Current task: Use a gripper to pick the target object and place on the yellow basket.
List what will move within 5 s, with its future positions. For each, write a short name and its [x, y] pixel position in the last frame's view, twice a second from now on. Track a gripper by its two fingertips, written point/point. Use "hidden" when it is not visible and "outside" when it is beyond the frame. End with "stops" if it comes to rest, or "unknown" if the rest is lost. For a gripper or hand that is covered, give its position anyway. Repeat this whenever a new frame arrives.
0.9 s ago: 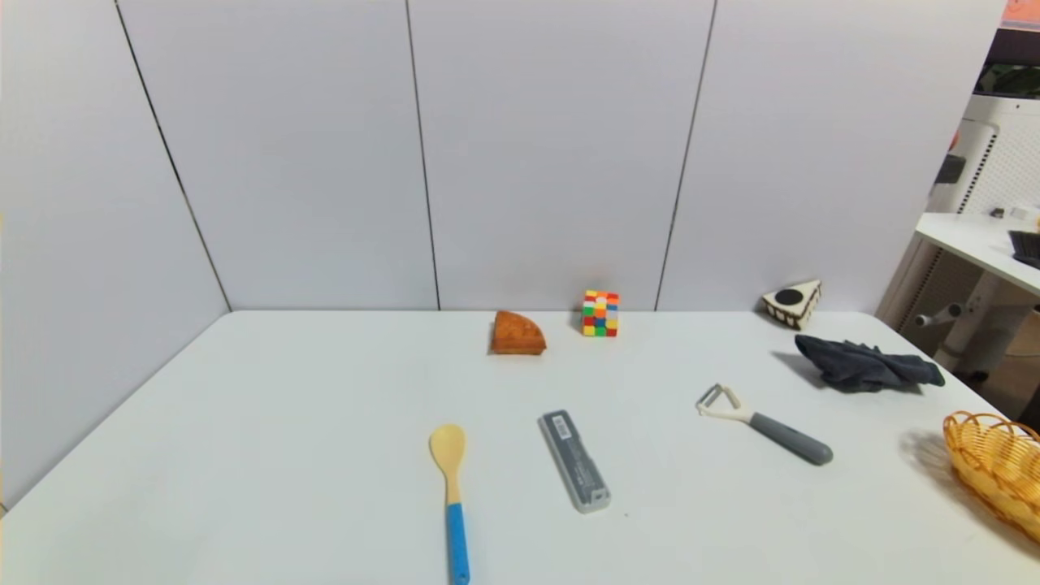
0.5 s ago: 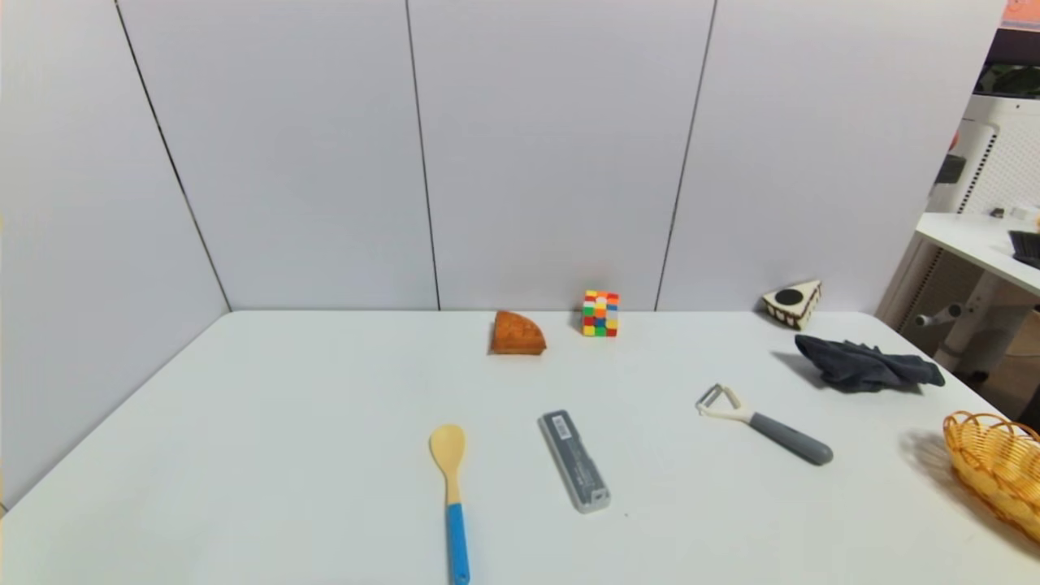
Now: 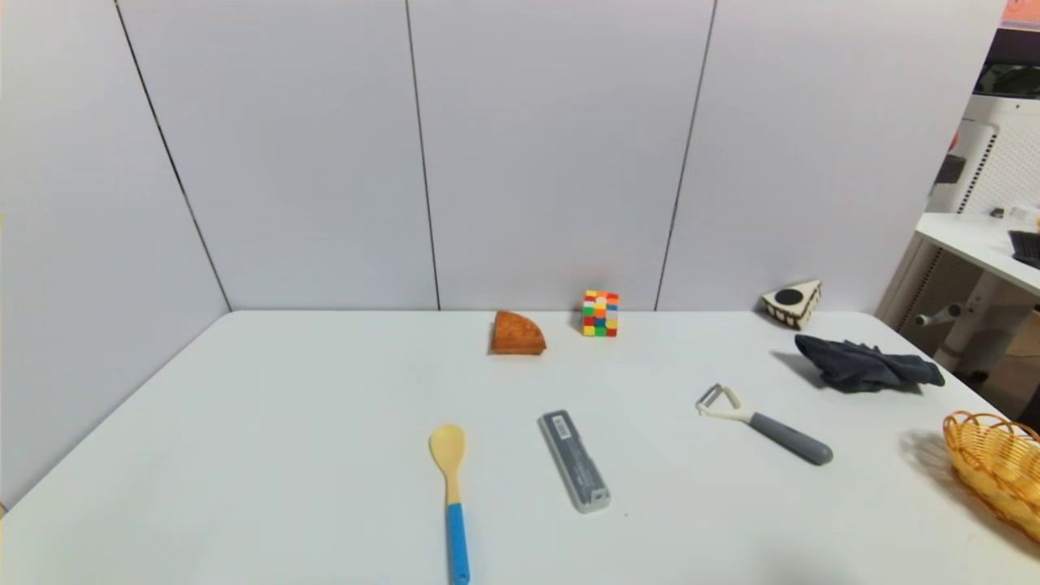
gray rectangular plastic case: [574, 460] [574, 460] [574, 460] [574, 460] [574, 460] [574, 460] [576, 458] [580, 456] [584, 454] [627, 386] [779, 340]
black robot gripper: outside outside outside [578, 480]/[654, 451] [539, 467]/[618, 444] [534, 463]/[609, 448] [543, 463]/[608, 451] [554, 463]/[606, 452] [564, 463]/[603, 453] [612, 394]/[645, 384] [766, 349]/[796, 339]

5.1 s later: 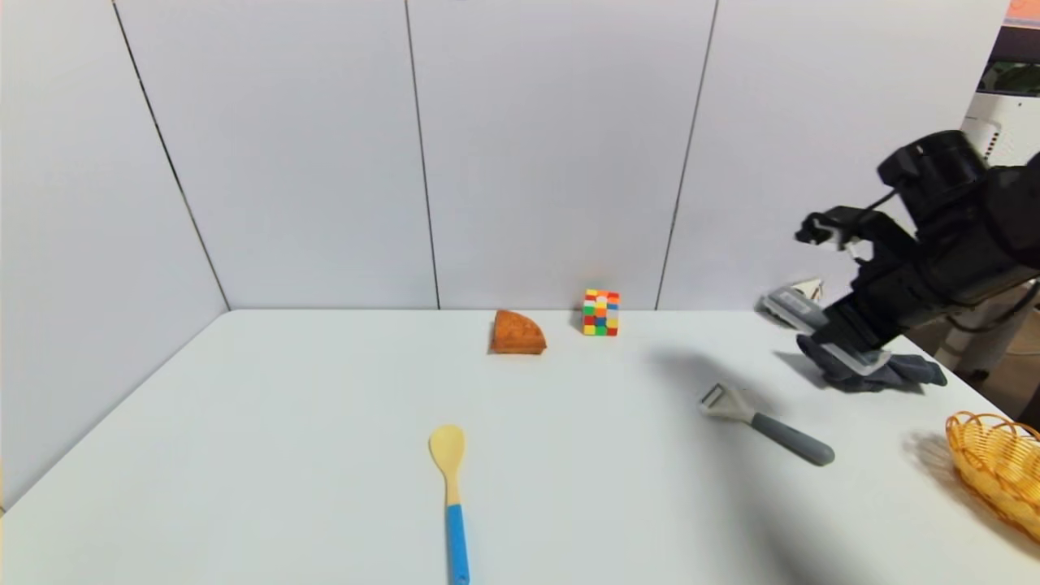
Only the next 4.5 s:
gray rectangular plastic case: [825, 332] [942, 369] [1004, 404] [1018, 432] [1020, 479] stops
black robot gripper: [814, 340]/[843, 330] [935, 383]/[963, 371] [1004, 422]/[1026, 408] [1023, 450]/[1034, 433] outside outside [960, 429]/[1029, 413] outside outside outside

